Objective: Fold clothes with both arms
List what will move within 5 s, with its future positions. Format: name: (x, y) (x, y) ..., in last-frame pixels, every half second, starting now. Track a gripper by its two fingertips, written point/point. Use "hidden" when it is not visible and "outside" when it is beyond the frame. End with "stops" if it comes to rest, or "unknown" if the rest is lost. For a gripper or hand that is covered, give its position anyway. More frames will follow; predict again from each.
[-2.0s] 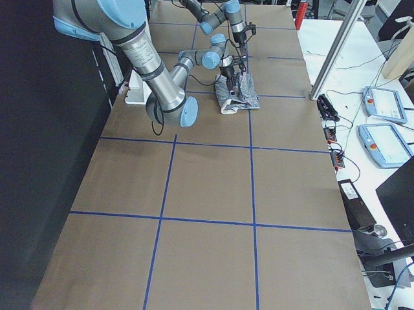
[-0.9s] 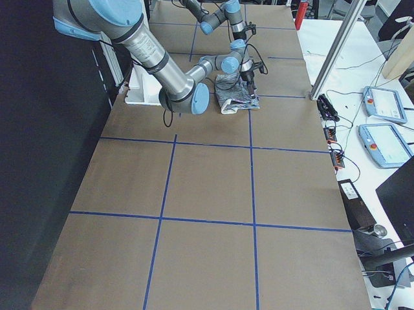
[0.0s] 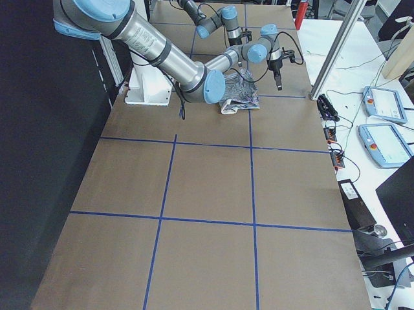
robot's left gripper: (240, 62)/(240, 68) (230, 70)/(231, 77) (231, 75)/(231, 82) (247, 73)/(248, 81) (266, 61)/(267, 69) (270, 53)/(269, 60) (269, 52)/(269, 59) (269, 52)/(269, 59) (269, 51)/(268, 59) stops
robot's right gripper: (278, 82)/(280, 90) (276, 81)/(278, 90) (276, 82)/(277, 91) (276, 82)/(277, 92) (275, 81)/(277, 91) (258, 76)/(259, 85) (232, 83)/(233, 93) (229, 91)/(229, 100) (230, 99)/(231, 108) (231, 99)/(231, 108) (235, 91)/(236, 101)

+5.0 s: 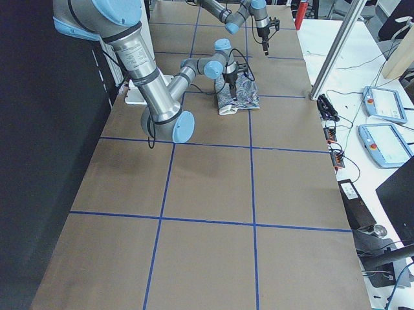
robot's left gripper: (267, 50)/(266, 57) (259, 41)/(257, 47) (259, 14)/(254, 21) (250, 4)/(245, 11) (236, 4)/(234, 9) (232, 2)/(231, 8) (234, 2)/(233, 8) (235, 2)/(234, 8) outside/(232, 5) outside/(231, 2) outside/(232, 2)
robot's right gripper: (235, 91)/(236, 101) (244, 86)/(246, 97) (254, 113)/(260, 126) (239, 158)/(242, 174) (228, 172)/(228, 190) (225, 177)/(225, 196) (226, 176)/(226, 196) (218, 185)/(216, 205) (207, 198)/(204, 220) (208, 199)/(206, 222) (209, 200)/(206, 222)

